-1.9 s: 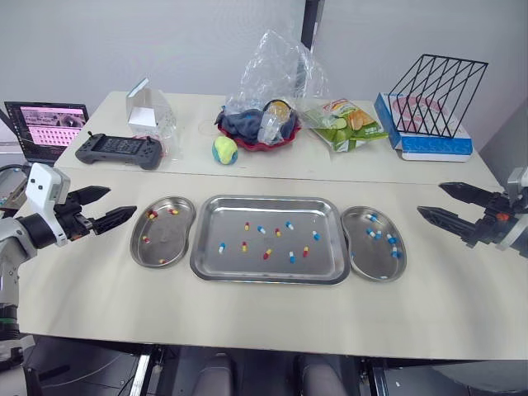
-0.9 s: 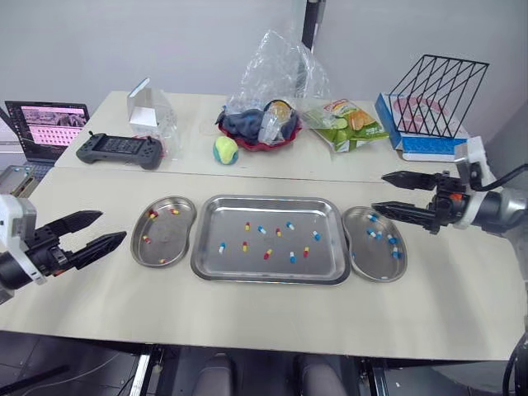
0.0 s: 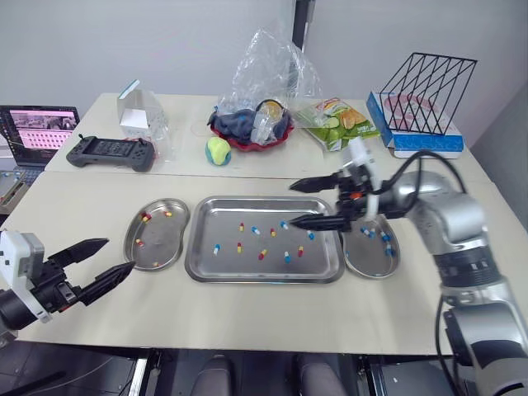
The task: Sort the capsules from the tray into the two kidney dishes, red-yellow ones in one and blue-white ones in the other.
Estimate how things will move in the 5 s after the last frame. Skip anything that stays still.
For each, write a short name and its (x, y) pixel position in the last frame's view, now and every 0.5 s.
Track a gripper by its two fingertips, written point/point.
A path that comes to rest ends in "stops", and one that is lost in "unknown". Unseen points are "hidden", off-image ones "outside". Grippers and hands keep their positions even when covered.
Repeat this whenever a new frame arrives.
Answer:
blue-white capsule: (216, 249) hidden hidden (213, 249) (211, 250) (211, 250) hidden hidden hidden hidden (368, 253)
left gripper: (109, 240)/(136, 262) (113, 244)/(141, 267) (114, 249)/(142, 272) (114, 250)/(143, 275) (115, 249)/(144, 274) (118, 248)/(146, 273) (119, 246)/(148, 270) (120, 243)/(148, 267) (147, 221)/(168, 249) (169, 214)/(185, 244) (175, 214)/(190, 244)
right gripper: (289, 187)/(288, 222) (207, 215)/(202, 250) (203, 230)/(200, 256) (203, 241)/(200, 260) (205, 246)/(204, 258) (204, 249)/(205, 254) (203, 247)/(203, 251) (196, 238)/(196, 242) (302, 198)/(302, 201) (358, 225)/(358, 228) (382, 218)/(369, 239)

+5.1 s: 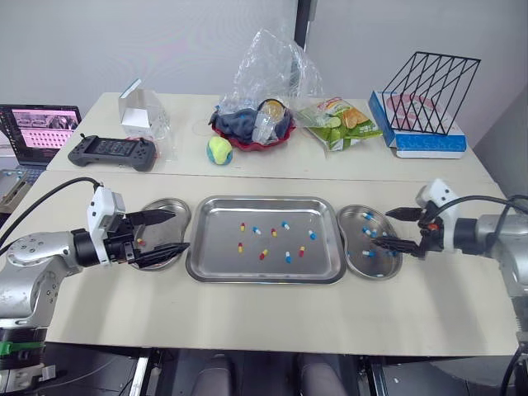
blue-white capsule: (368, 253) (366, 265) (365, 267) (365, 267) (368, 269) (371, 272) stops
left gripper: (176, 215)/(191, 244) (97, 213)/(124, 234) (67, 214)/(99, 231) (82, 209)/(113, 228) (131, 207)/(160, 227) (197, 211)/(227, 228) (230, 228)/(259, 238) (227, 226)/(248, 232) (216, 218)/(229, 223) (205, 211)/(209, 213) (161, 210)/(164, 212)
right gripper: (385, 214)/(370, 239) (454, 224)/(430, 237) (480, 222)/(452, 232) (449, 204)/(427, 222) (397, 202)/(390, 233) (390, 216)/(387, 253) (406, 227)/(400, 266) (406, 222)/(398, 261) (402, 212)/(392, 251) (397, 202)/(385, 241) (389, 200)/(378, 238)

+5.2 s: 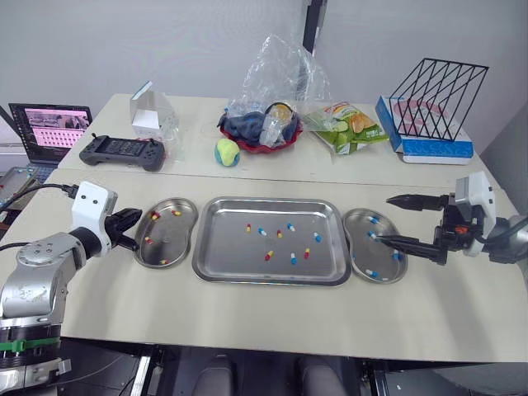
left gripper: (139, 210)/(143, 212) (104, 199)/(129, 208) (49, 204)/(85, 214) (58, 228)/(89, 238) (87, 209)/(114, 222) (147, 199)/(174, 211) (221, 205)/(247, 213) (237, 217)/(257, 223) (244, 227)/(260, 231) (247, 227)/(260, 229) (246, 223)/(250, 223)
right gripper: (385, 200)/(375, 238) (389, 201)/(379, 238) (394, 202)/(383, 237) (394, 203)/(383, 238) (394, 203)/(383, 238) (393, 203)/(382, 238) (394, 202)/(382, 238) (398, 204)/(384, 239) (402, 205)/(388, 241) (405, 205)/(390, 241) (406, 203)/(391, 239)

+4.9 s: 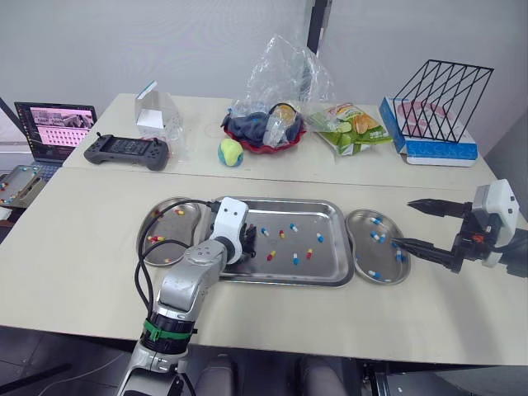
red-yellow capsule: (251, 228) hidden hidden (156, 206) (153, 215) (150, 222) stops
left gripper: (249, 226)/(254, 226) (231, 212)/(235, 213) (214, 199)/(216, 200) (155, 205)/(158, 207) (145, 207)/(155, 212) (106, 189)/(137, 202) (87, 191)/(118, 204) (68, 193)/(99, 207) (80, 192)/(108, 210) (123, 193)/(144, 218) (162, 203)/(180, 232)
right gripper: (407, 204)/(391, 240) (405, 200)/(389, 236) (403, 197)/(387, 232) (397, 199)/(383, 233) (395, 200)/(382, 232) (395, 200)/(382, 232) (399, 202)/(385, 233) (402, 205)/(388, 234) (399, 207)/(386, 236) (367, 209)/(361, 242) (345, 213)/(344, 251)

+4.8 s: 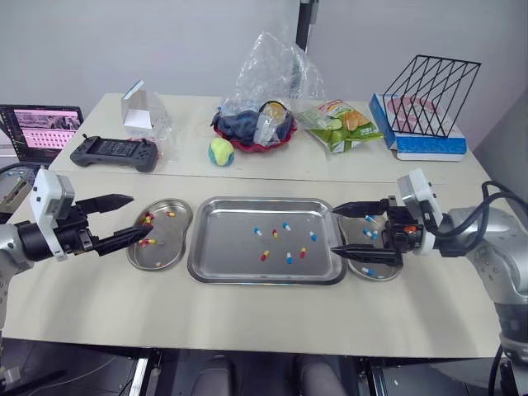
red-yellow capsule: (264, 256) (268, 255) hidden hidden hidden hidden (178, 215) (177, 221) (175, 227) stops
left gripper: (134, 199)/(153, 227) (205, 210)/(220, 240) (252, 221)/(267, 250) (266, 233)/(278, 252) (270, 245)/(274, 249) (231, 230)/(237, 234) (191, 215)/(200, 220) (144, 187)/(163, 201) (104, 173)/(132, 195) (80, 192)/(108, 211) (57, 210)/(84, 228)
right gripper: (331, 211)/(330, 249) (366, 215)/(365, 253) (399, 224)/(392, 262) (412, 226)/(400, 264) (415, 222)/(400, 259) (406, 219)/(395, 255) (398, 216)/(389, 251) (401, 212)/(391, 244) (411, 209)/(398, 238) (418, 210)/(404, 237) (426, 210)/(410, 236)

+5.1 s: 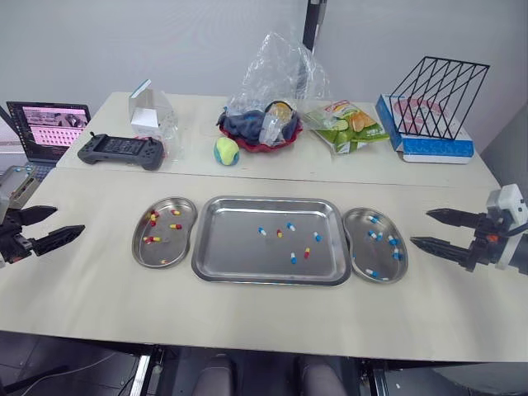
red-yellow capsule: (153, 220) (149, 222) stops
blue-white capsule: (262, 231) (259, 231) (257, 230) (254, 230) (254, 231) hidden hidden hidden (351, 230) stops
left gripper: (58, 209)/(86, 225) (91, 214)/(110, 237) (115, 219)/(132, 245) (118, 227)/(136, 254) (119, 226)/(137, 253) (121, 226)/(140, 252) (125, 224)/(144, 249) (131, 221)/(149, 246) (136, 218)/(154, 244) (128, 216)/(147, 241) (111, 215)/(132, 238)
right gripper: (426, 213)/(410, 238) (361, 203)/(345, 233) (258, 217)/(240, 240) (242, 239)/(233, 244) (240, 233)/(236, 239) (243, 230)/(241, 235) (273, 225)/(268, 232) (320, 218)/(310, 230) (367, 211)/(351, 228) (406, 208)/(386, 224) (438, 207)/(415, 219)

